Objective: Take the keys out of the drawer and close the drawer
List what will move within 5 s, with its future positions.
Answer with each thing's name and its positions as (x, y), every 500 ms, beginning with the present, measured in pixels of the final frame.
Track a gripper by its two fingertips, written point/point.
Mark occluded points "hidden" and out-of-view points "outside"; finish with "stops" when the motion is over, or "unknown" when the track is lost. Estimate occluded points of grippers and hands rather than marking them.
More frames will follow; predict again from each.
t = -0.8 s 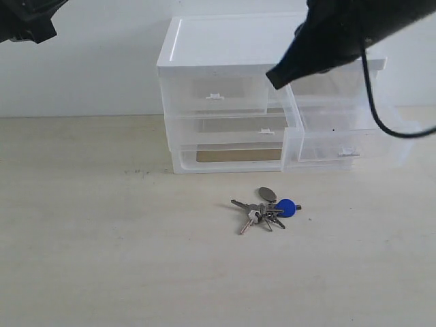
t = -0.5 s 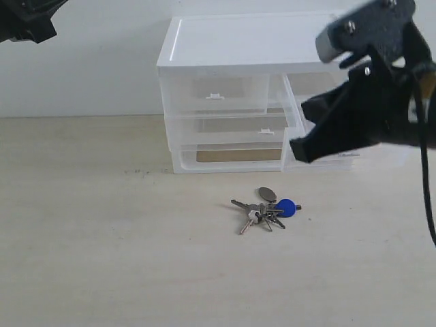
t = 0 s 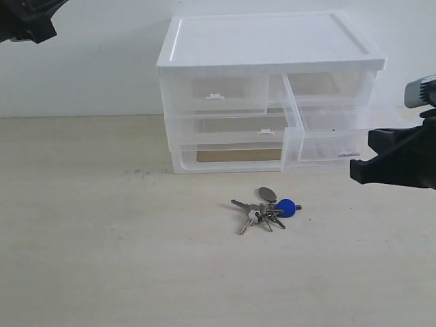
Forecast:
small clear plastic drawer: (344, 131) (331, 110) (319, 95) (316, 91) stops
robot's left gripper: outside outside outside outside outside outside (93, 88)/(95, 89) (3, 55)/(7, 57) outside outside outside
robot's right gripper: (374, 142)/(374, 142) (363, 106)/(363, 106) (339, 88)/(339, 88) (328, 86)/(328, 86) (346, 65)/(346, 65) outside outside outside outside outside outside

